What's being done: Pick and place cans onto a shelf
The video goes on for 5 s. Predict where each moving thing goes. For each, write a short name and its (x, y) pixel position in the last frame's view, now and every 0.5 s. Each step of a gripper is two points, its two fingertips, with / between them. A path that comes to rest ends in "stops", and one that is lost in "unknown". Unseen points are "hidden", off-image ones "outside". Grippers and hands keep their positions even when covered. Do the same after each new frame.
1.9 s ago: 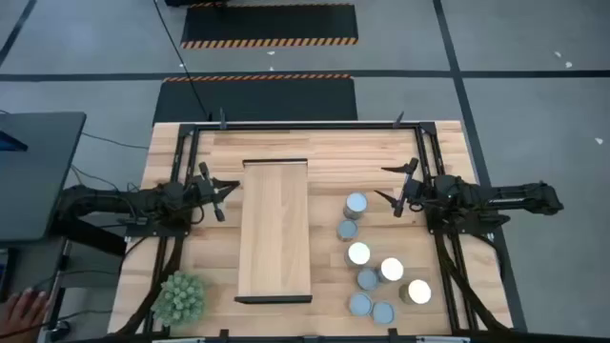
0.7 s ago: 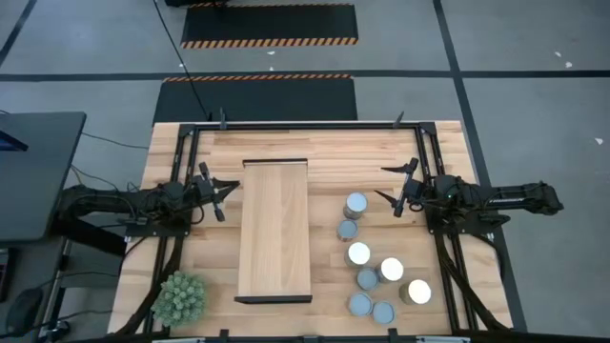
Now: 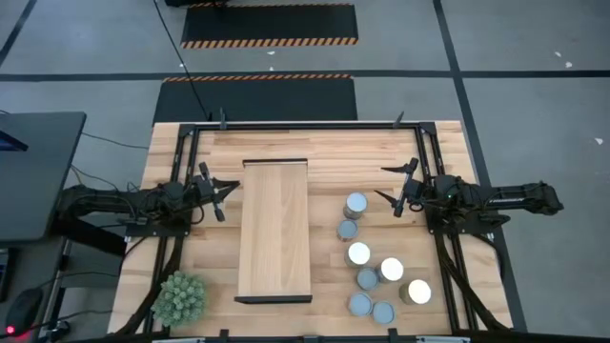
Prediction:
robot's left gripper: (240, 182)/(240, 184) (240, 182)/(240, 184) (240, 182)/(240, 184) (240, 183)/(241, 185) (226, 164)/(225, 164) (221, 156)/(221, 156) (231, 154)/(230, 154) (267, 161)/(267, 164) (305, 177)/(309, 186) (330, 180)/(335, 192) (336, 184)/(339, 200)
robot's right gripper: (374, 189)/(381, 168) (374, 189)/(381, 168) (374, 189)/(381, 168) (374, 188)/(381, 167) (380, 179)/(381, 166) (385, 171)/(385, 161) (387, 169)/(384, 161) (391, 166)/(384, 164) (379, 182)/(383, 175) (378, 198)/(388, 185) (370, 202)/(380, 187)

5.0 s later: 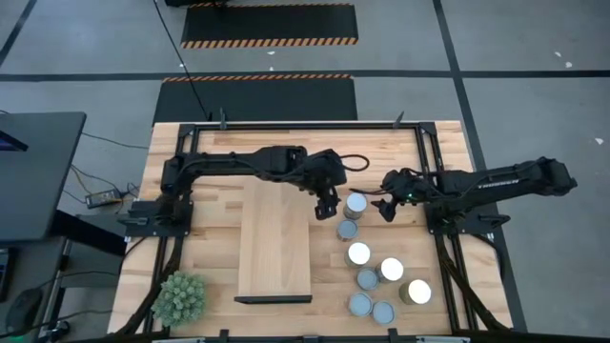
tall can with silver lid: (355, 206) (349, 208) (334, 212) (333, 212) (332, 211) hidden hidden hidden hidden hidden hidden
robot's left gripper: (336, 184)/(339, 200) (334, 180)/(336, 201) (336, 185)/(337, 206) (338, 188)/(341, 208) (341, 197)/(344, 216) (339, 199)/(339, 218) (338, 199)/(337, 219) (335, 202)/(333, 221) (334, 204)/(332, 214) (333, 205)/(331, 212) (332, 209)/(332, 209)
robot's right gripper: (370, 202)/(380, 187) (357, 203)/(368, 188) (357, 203)/(367, 188) (378, 199)/(388, 184) (380, 194)/(388, 179) (380, 193)/(388, 179) (380, 192)/(388, 177) stops

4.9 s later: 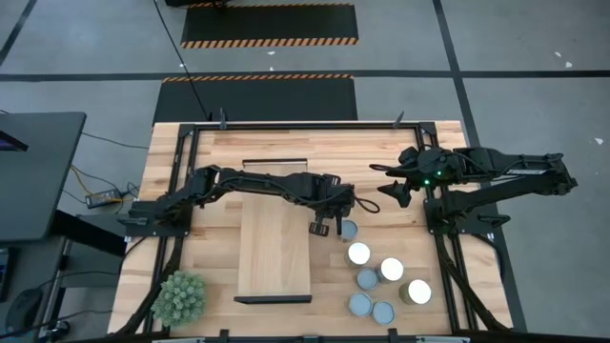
tall can with silver lid: hidden hidden hidden hidden hidden (281, 180) (258, 181) (246, 173) (251, 172) stops
robot's left gripper: (332, 210)/(332, 210) (334, 203)/(334, 204) (341, 193)/(341, 193) (316, 178)/(316, 178) (291, 180)/(291, 180) (288, 168)/(288, 168) (265, 174)/(265, 174) (254, 171)/(254, 171) (256, 169)/(257, 170) (258, 166)/(259, 166) (257, 163)/(265, 168)
robot's right gripper: (377, 189)/(386, 174) (377, 189)/(385, 174) (382, 180)/(391, 166) (384, 177)/(393, 163) stops

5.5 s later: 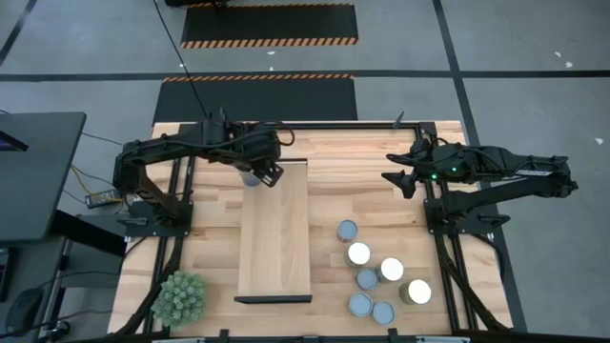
robot's left gripper: (258, 159)/(266, 165) (238, 155)/(245, 162) (224, 159)/(231, 164) (232, 158)/(238, 163) (247, 136)/(252, 142) (291, 166)/(295, 174) (309, 198)/(312, 205) (306, 235)/(306, 244) (311, 250)/(310, 259) (308, 252)/(307, 261) (305, 250)/(305, 258)
robot's right gripper: (381, 174)/(391, 159) (381, 173)/(391, 158) (381, 173)/(391, 158) (380, 172)/(390, 157) (380, 172)/(390, 158) (371, 192)/(379, 176) (375, 213)/(380, 196) (368, 230)/(375, 214) (361, 237)/(370, 218) (370, 247)/(378, 226) (376, 256)/(379, 234)

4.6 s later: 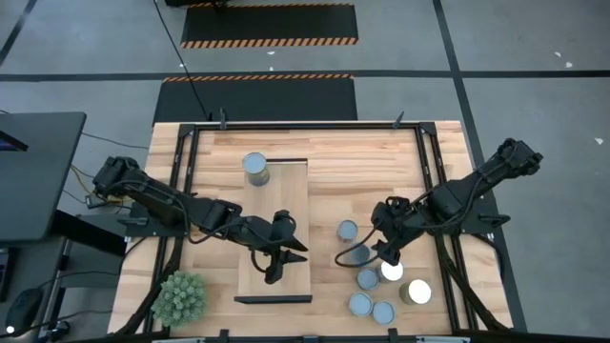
tall can with shiny lid: (357, 255) (357, 255) (356, 255) (348, 246) (343, 239) stops
robot's left gripper: (307, 251)/(307, 260) (305, 249)/(305, 257) (306, 240)/(305, 249) (304, 241)/(304, 249) (304, 240)/(304, 248) (310, 233)/(310, 242) (316, 220)/(318, 228) (330, 224)/(332, 232) (341, 225)/(342, 233) (350, 229)/(351, 237) (350, 228)/(350, 236)
robot's right gripper: (372, 248)/(379, 226) (374, 260)/(375, 237) (370, 263)/(371, 240) (354, 255)/(355, 233) (354, 242)/(346, 221) (368, 234)/(364, 212) (383, 237)/(384, 213) (384, 216)/(391, 192) (386, 210)/(394, 188) (389, 203)/(396, 181) (390, 193)/(399, 171)

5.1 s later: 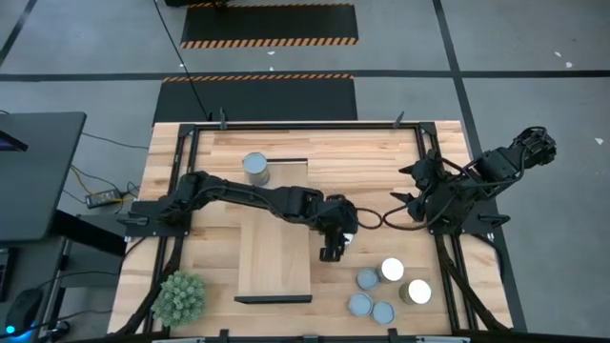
tall can with shiny lid: (341, 238) hidden hidden hidden hidden hidden hidden hidden hidden hidden (249, 195)
robot's left gripper: (348, 232)/(348, 240) (339, 242)/(337, 250) (340, 240)/(338, 248) (339, 242)/(338, 247) (339, 240)/(339, 240) (346, 234)/(346, 234) (347, 230)/(347, 230) (332, 211)/(332, 211) (295, 201)/(295, 201) (264, 209)/(264, 209) (253, 204)/(253, 204)

